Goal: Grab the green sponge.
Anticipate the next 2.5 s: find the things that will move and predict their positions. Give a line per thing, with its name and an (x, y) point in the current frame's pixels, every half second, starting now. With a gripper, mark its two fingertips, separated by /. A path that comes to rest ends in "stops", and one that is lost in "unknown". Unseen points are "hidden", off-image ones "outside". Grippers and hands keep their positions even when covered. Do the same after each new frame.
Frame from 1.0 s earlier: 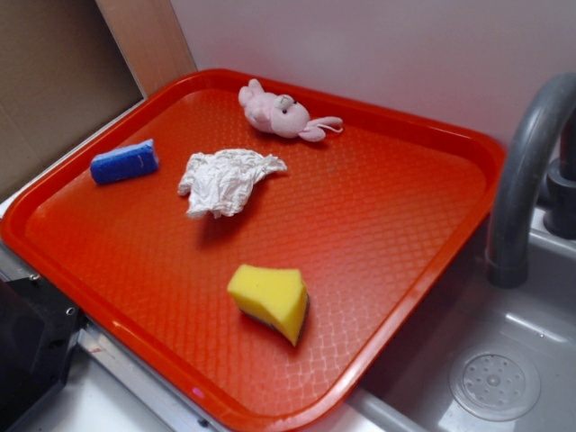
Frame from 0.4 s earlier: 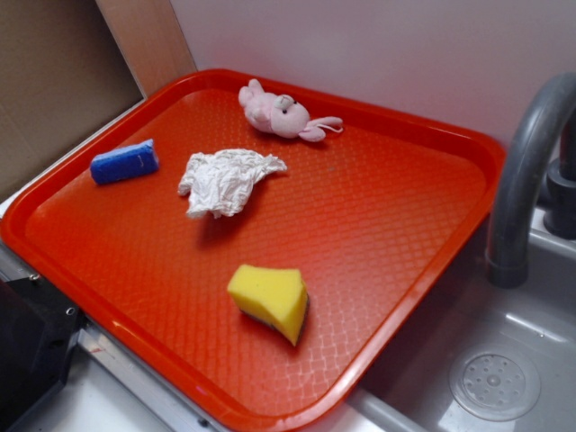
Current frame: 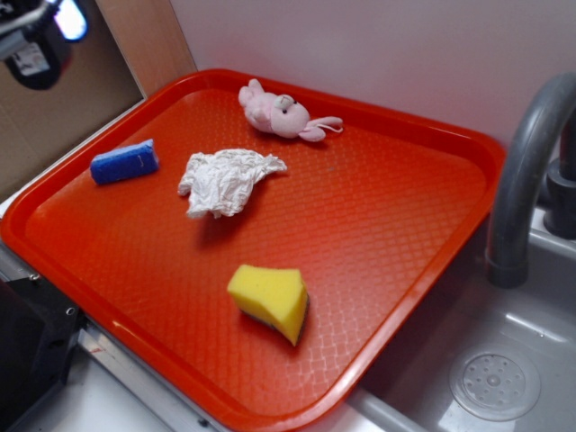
robot's right gripper: (87, 8)/(71, 41) (195, 90)/(135, 139) (242, 174)/(187, 230) (275, 231)/(230, 297) (284, 255)/(246, 319) (288, 275)/(264, 319)

